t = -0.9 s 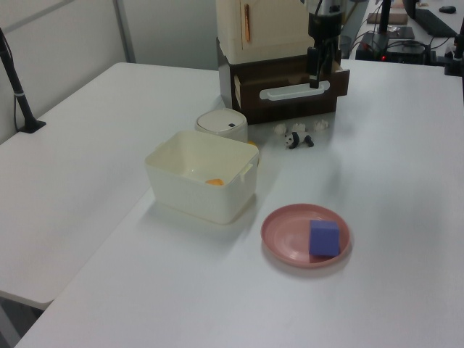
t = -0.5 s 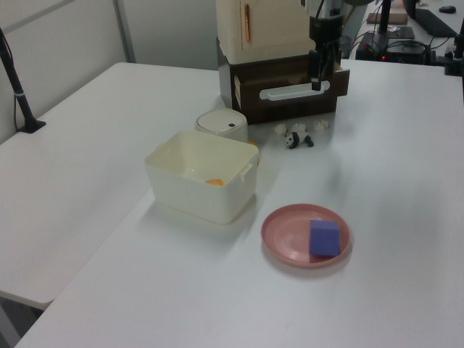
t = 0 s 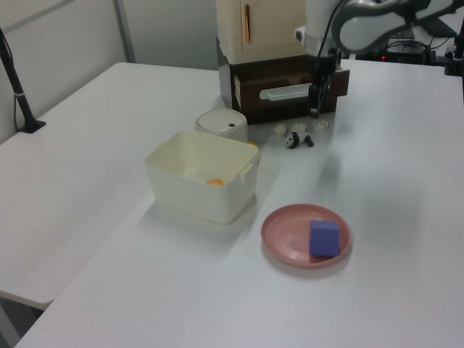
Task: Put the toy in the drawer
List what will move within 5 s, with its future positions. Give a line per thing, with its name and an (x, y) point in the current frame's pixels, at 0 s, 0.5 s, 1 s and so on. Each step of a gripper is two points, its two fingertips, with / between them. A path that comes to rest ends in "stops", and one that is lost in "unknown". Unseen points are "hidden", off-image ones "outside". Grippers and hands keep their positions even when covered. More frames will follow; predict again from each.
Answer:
black and white panda toy: (299, 140) (299, 140) (297, 142) (296, 144) (296, 144) (296, 144) (294, 140) (297, 108) (299, 61) (301, 77) (299, 82)
gripper: (323, 98)/(315, 116) (313, 119)/(312, 137) (305, 137)/(305, 149) (304, 134)/(303, 150) (301, 132)/(297, 154) (304, 131)/(300, 151) (301, 137)/(299, 146) (305, 103)/(303, 111) (308, 57)/(306, 65) (303, 67)/(300, 78) (315, 64)/(305, 80)

